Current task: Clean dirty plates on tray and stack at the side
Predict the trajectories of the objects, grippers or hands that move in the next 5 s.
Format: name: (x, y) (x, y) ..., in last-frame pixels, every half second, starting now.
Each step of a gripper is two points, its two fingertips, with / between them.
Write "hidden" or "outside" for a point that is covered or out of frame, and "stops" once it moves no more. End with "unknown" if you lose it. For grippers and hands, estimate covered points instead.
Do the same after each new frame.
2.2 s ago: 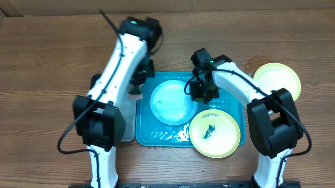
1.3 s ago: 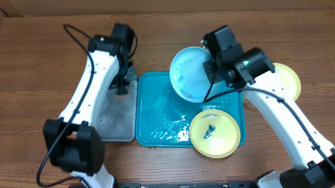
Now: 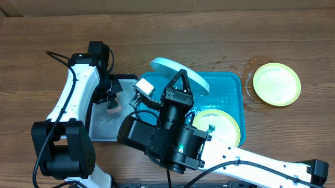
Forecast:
light blue plate: (180, 76) (177, 79) (175, 81) (197, 68) (261, 69) (280, 74) (281, 78) stops
robot's right gripper: (180, 74)/(180, 74) (185, 70)/(185, 70) (182, 76)/(182, 76) (217, 68)/(217, 68) (295, 73)/(295, 73) (307, 88)/(307, 88) (297, 86)/(304, 94) (253, 85)/(264, 90) (231, 132)/(242, 136) (231, 141)/(242, 146) (228, 147)/(234, 150)

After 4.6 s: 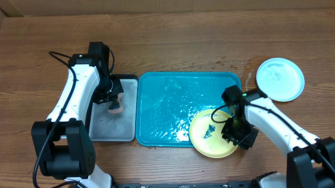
yellow plate: (215, 133) (208, 131) (201, 123) (206, 108) (202, 107) (196, 108) (183, 116) (179, 119) (180, 117) (181, 116) (184, 111)
green and pink sponge: (115, 103) (115, 103) (114, 104) (115, 112) (115, 116) (114, 100) (135, 97) (160, 106) (172, 114) (183, 118) (173, 114)
robot's left gripper: (114, 99)/(114, 99) (114, 99)/(114, 99) (114, 99)/(114, 99) (114, 108)/(114, 108) (114, 110)/(114, 110) (113, 99)/(114, 99) (137, 88)/(137, 88) (163, 103)/(163, 103) (180, 113)/(180, 113) (191, 116)/(191, 116) (172, 112)/(172, 112)
robot's right gripper: (230, 144)/(240, 149) (229, 146)/(231, 147) (224, 133)/(224, 133) (230, 114)/(230, 114) (223, 115)/(224, 116) (220, 113)/(220, 113) (202, 116)/(202, 116) (203, 116)/(203, 116) (204, 115)/(204, 115) (205, 115)/(205, 115) (208, 113)/(209, 113)

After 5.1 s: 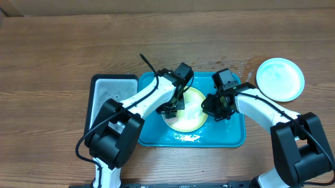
yellow plate: (185, 109) (187, 108) (187, 106) (187, 107) (187, 108) (187, 108) (189, 101) (191, 94) (193, 86) (197, 79) (201, 72)
green and pink sponge: (171, 113) (189, 110) (190, 106) (187, 108) (180, 112) (162, 104) (146, 103) (132, 104) (117, 106) (114, 106) (114, 106)
robot's left gripper: (168, 111)/(168, 111) (192, 108)/(192, 108) (200, 110)/(200, 110) (173, 97)/(173, 97) (177, 110)/(177, 110) (168, 99)/(168, 99) (127, 96)/(127, 96) (117, 102)/(117, 102) (114, 102)/(114, 102) stops
robot's right gripper: (208, 113)/(209, 113) (210, 114)/(210, 114) (211, 114)/(211, 114) (211, 114)/(211, 114) (211, 115)/(211, 115) (211, 115)/(212, 115) (215, 115)/(215, 115) (216, 95)/(216, 95) (217, 82)/(217, 82) (217, 74)/(217, 74) (211, 68)/(211, 68)

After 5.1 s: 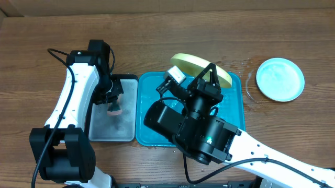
yellow plate: (202, 70) (198, 70) (192, 70) (193, 74) (183, 88) (248, 64) (299, 82) (282, 73) (281, 79) stops
green and pink sponge: (114, 105) (114, 105) (114, 105) (114, 105) (114, 105) (114, 106) (114, 106) (115, 103) (114, 103) (112, 107) (112, 114)
robot's left gripper: (114, 101)/(114, 101) (114, 101)/(114, 101) (114, 102)/(114, 102) (114, 102)/(114, 102) (114, 102)/(114, 102) (114, 102)/(114, 102) (114, 102)/(114, 101) (114, 99)/(114, 99) (114, 98)/(114, 98) (112, 105)/(112, 105) (99, 114)/(123, 105)
robot's right gripper: (208, 67)/(208, 67) (202, 67)/(202, 67) (201, 66)/(201, 65) (201, 69)/(201, 69) (209, 87)/(210, 87) (273, 80)/(273, 80) (311, 103)/(311, 103) (293, 89)/(296, 94) (280, 95)/(290, 109) (268, 70)/(289, 84) (235, 75)/(264, 83)

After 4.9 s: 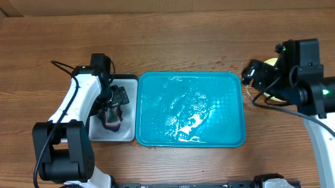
robot's left gripper: (100, 113)/(123, 104) (91, 87)/(121, 80) (48, 132)/(88, 122) (33, 162)/(73, 150) (41, 162)/(79, 152) stops
robot's right gripper: (238, 73)/(267, 82) (233, 77)/(265, 78) (243, 76)/(279, 69) (243, 76)/(280, 66) (243, 75)/(280, 65) (243, 75)/(280, 65) (243, 72)/(280, 63) (248, 88)/(285, 80) (242, 103)/(274, 94) (242, 104)/(272, 96) (243, 106)/(270, 103)

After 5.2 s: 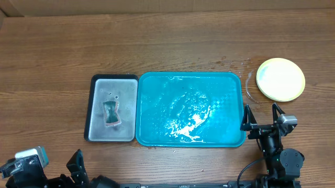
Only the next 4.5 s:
robot's left gripper: (41, 162)/(80, 152) (41, 162)/(80, 152) (41, 162)/(80, 152) (41, 162)/(80, 152) (51, 127)/(82, 112) (85, 105)/(111, 103) (101, 103)/(131, 110) (104, 109)/(132, 114) stops

